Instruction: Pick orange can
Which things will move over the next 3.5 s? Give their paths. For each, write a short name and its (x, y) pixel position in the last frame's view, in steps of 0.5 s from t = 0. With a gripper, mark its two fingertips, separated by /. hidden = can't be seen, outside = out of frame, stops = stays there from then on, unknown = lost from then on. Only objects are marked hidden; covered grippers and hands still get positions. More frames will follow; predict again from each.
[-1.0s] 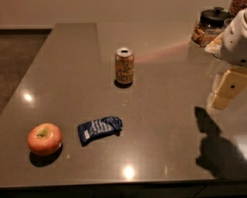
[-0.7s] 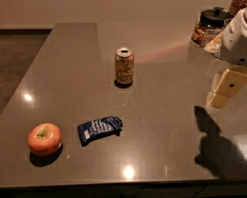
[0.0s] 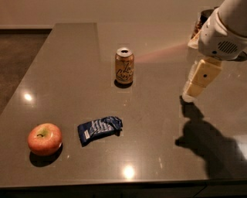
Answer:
orange soda can: (124, 66) (124, 66) (124, 66) (124, 66) (124, 66) (124, 63) (124, 55) (125, 47)
robot gripper: (188, 99)/(189, 45) (164, 86)/(172, 41) (140, 73)/(155, 37) (126, 74)/(142, 42) (118, 73)/(134, 45) (115, 68)/(129, 44) (116, 56)/(128, 39) (117, 45)/(126, 33)

